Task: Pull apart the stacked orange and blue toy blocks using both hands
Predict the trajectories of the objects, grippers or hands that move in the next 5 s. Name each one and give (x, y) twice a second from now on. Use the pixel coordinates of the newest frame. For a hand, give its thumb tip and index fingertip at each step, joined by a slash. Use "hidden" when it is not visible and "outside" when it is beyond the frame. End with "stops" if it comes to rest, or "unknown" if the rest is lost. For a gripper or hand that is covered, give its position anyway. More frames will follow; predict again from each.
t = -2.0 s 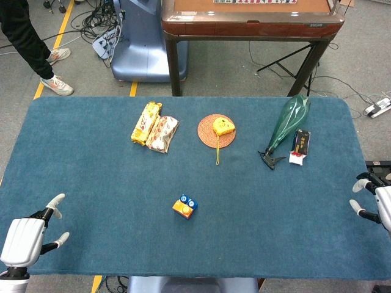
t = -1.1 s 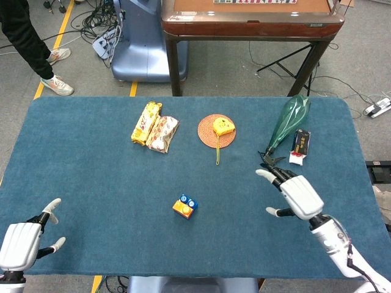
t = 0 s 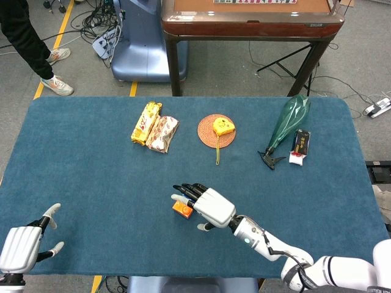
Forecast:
orange toy block: (183, 209) (183, 209) (183, 208) (187, 207) (192, 205) stops
blue toy block: (186, 206) (186, 206) (186, 206) (188, 204) (191, 202) stops
left robot hand: (63, 243)/(60, 204) (60, 245)/(57, 206) (61, 245)/(58, 207) (63, 246)/(60, 207) (65, 246)/(62, 208) (66, 246)/(63, 208) (67, 246)/(65, 208) (67, 247)/(65, 209) (67, 248)/(65, 210) (67, 249)/(66, 211) (70, 248)/(68, 210)
right robot hand: (199, 226)/(172, 196) (183, 223)/(157, 193) (183, 220)/(158, 190) (190, 215)/(165, 186) (199, 209)/(175, 179) (207, 204)/(186, 177) (212, 204)/(203, 189) (206, 207)/(199, 193) (204, 209)/(197, 195) stops

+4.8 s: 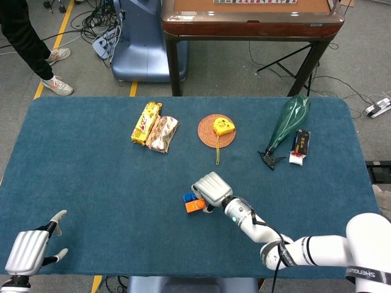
orange toy block: (195, 205) (193, 200) (189, 187) (187, 183) (184, 186) (180, 188) (177, 189) (176, 190) (177, 190) (184, 185) (205, 182)
blue toy block: (192, 202) (190, 196) (184, 184) (180, 180) (177, 182) (174, 184) (172, 186) (170, 188) (169, 189) (168, 194) (171, 202)
left robot hand: (67, 249)/(66, 211) (75, 247)/(72, 208) (112, 233)/(111, 193) (147, 221)/(148, 179) (167, 203)/(161, 165) (171, 202)/(166, 171) (172, 202)/(167, 175) (171, 202)/(165, 177) (170, 203)/(164, 178) (168, 206)/(163, 182) (170, 213)/(167, 189)
right robot hand: (204, 210)/(200, 197) (202, 205)/(199, 192) (197, 195)/(195, 179) (195, 190)/(194, 175) (192, 193)/(190, 177) (188, 195)/(186, 179) (186, 196)/(183, 181) (185, 198)/(183, 182) (185, 197)/(183, 181) (193, 192)/(192, 176) (213, 186)/(208, 169)

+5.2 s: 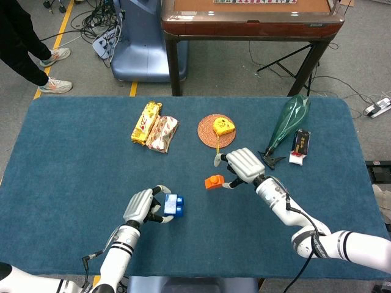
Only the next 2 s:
blue toy block: (173, 205) (178, 222) (176, 226) stops
left robot hand: (172, 217)/(170, 192) (165, 203)/(159, 165) (137, 205)/(137, 167) (101, 216)/(102, 180) (79, 222)/(78, 184)
right robot hand: (223, 184)/(216, 165) (239, 180)/(228, 142) (278, 182)/(267, 142) (320, 190)/(312, 152) (340, 197)/(335, 158)

